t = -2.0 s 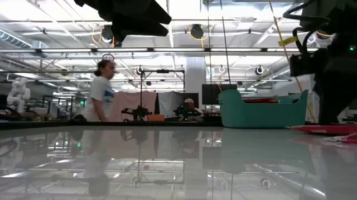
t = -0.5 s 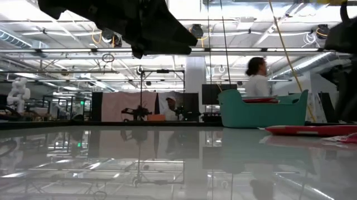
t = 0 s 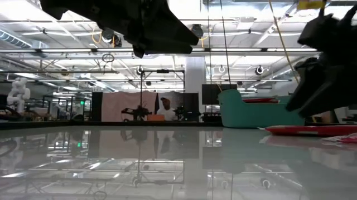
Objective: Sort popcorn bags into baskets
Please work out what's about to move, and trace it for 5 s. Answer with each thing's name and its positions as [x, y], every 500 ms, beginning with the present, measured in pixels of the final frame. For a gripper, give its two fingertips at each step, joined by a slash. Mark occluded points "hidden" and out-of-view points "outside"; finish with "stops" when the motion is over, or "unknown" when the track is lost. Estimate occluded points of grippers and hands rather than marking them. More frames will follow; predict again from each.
red popcorn bag: [315, 131] [311, 131] [295, 131] [279, 131] [280, 131] [280, 130] [274, 130] [243, 104] [212, 65] [205, 55] [198, 46]
robot's left gripper: [192, 49]/[198, 42] [192, 50]/[197, 42] [192, 50]/[197, 42] [201, 56]/[208, 49] [245, 85]/[257, 83] [235, 125]/[247, 128] [233, 121]/[243, 123] [198, 38]/[205, 32] [194, 45]/[197, 38] [203, 35]/[208, 23] [208, 26]/[209, 24]
robot's right gripper: [303, 109]/[291, 105] [286, 132]/[283, 129] [294, 133]/[293, 132] [353, 133]/[335, 130] outside/[347, 124] [334, 121]/[322, 114] [324, 132]/[322, 131] [287, 87]/[287, 87] [256, 45]/[256, 45] [248, 31]/[248, 31] [246, 29]/[245, 28]

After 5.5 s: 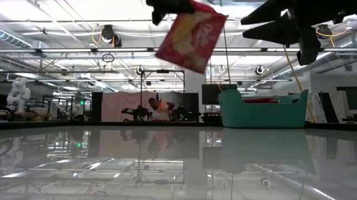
red popcorn bag: [191, 36] [170, 25] [183, 26] [198, 32] [202, 31] [204, 31] [223, 49] [269, 87] [280, 102] [270, 99] [261, 97]
robot's left gripper: [193, 15]/[193, 14] [157, 16]/[157, 16] [164, 6]/[164, 5] [176, 12]/[176, 11] [176, 8]/[176, 7] [179, 2]/[179, 1] [181, 17]/[181, 8] [188, 25]/[191, 10] [217, 75]/[228, 65] [229, 86]/[238, 77] [232, 83]/[233, 82]
robot's right gripper: [246, 33]/[244, 23] [246, 32]/[246, 35] [242, 26]/[242, 36] [243, 27]/[241, 36] [232, 42]/[232, 50] [228, 46]/[228, 47] [257, 60]/[256, 61] [313, 79]/[313, 79] [322, 98]/[322, 98] [312, 92]/[312, 93] [300, 88]/[299, 88]

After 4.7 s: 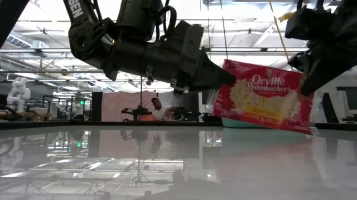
red popcorn bag: [265, 97] [258, 98] [263, 91] [265, 85] [271, 62] [256, 41] [248, 55] [246, 76] [249, 84] [253, 89] [258, 94]
robot's left gripper: [231, 84]/[236, 80] [230, 84]/[231, 83] [235, 75]/[235, 74] [234, 76]/[236, 75] [219, 68]/[232, 62] [209, 59]/[223, 52] stops
robot's right gripper: [305, 89]/[305, 89] [303, 84]/[298, 85] [294, 85]/[286, 90] [290, 88]/[290, 89] [293, 62]/[293, 62] [274, 32]/[274, 32] [260, 55]/[260, 55] [257, 73]/[257, 73] [256, 81]/[257, 82] [257, 84]/[259, 84] [254, 81]/[257, 80]

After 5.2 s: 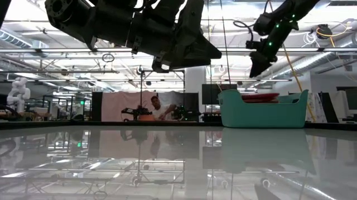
robot's left gripper: [211, 61]/[221, 55] [214, 59]/[223, 54] [213, 63]/[221, 60] [211, 70]/[218, 68] [211, 76]/[217, 74] [214, 76]/[220, 73] [217, 74]/[223, 70] [215, 79]/[221, 74] [214, 79]/[220, 73] stops
robot's right gripper: [251, 74]/[255, 73] [258, 84]/[259, 85] [267, 97]/[267, 97] [263, 94]/[263, 94] [262, 82]/[262, 82] [272, 73]/[272, 73] [294, 67]/[294, 67] [338, 89]/[338, 89] outside outside outside

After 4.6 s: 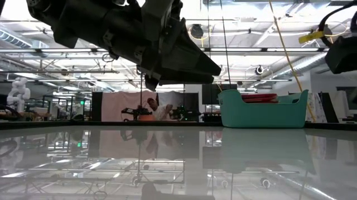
red popcorn bag: hidden hidden hidden hidden hidden [349, 104] [339, 82] [334, 66] [331, 55] [328, 55] [324, 61]
robot's left gripper: [213, 79]/[219, 72] [213, 79]/[219, 72] [213, 80]/[219, 73] [213, 82]/[219, 75] [211, 84]/[218, 78] [211, 86]/[217, 80] [211, 86]/[217, 80] [218, 68]/[225, 63] [227, 38]/[237, 39] [246, 19]/[246, 36] [276, 3]/[272, 35]
robot's right gripper: outside outside outside outside outside outside [345, 65]/[345, 65] [335, 47]/[335, 47] [333, 37]/[333, 37] [333, 33]/[333, 33] [314, 37]/[314, 37]

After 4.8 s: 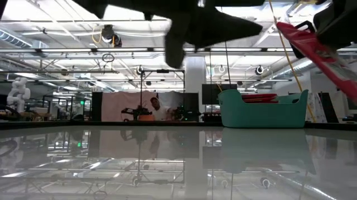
red popcorn bag: [325, 60] [324, 63] [325, 66] [321, 86] [315, 110] [310, 135] [308, 136] [306, 137] [301, 132] [301, 125] [294, 102]
robot's left gripper: [262, 0]/[258, 29] [284, 18]/[277, 46] [287, 25]/[284, 34] [281, 39]/[281, 39] [269, 64]/[269, 65] [270, 65]/[269, 66] [293, 61]/[295, 65] [270, 126]/[272, 130] [264, 132]/[266, 134] [264, 98]/[266, 99] [259, 56]/[260, 56]
robot's right gripper: [321, 35]/[321, 35] [314, 37]/[314, 37] [307, 39]/[307, 39] [297, 33]/[289, 38] [313, 23]/[298, 38] outside outside outside outside/[333, 113] [354, 119]/[352, 118] [344, 91]/[344, 91]

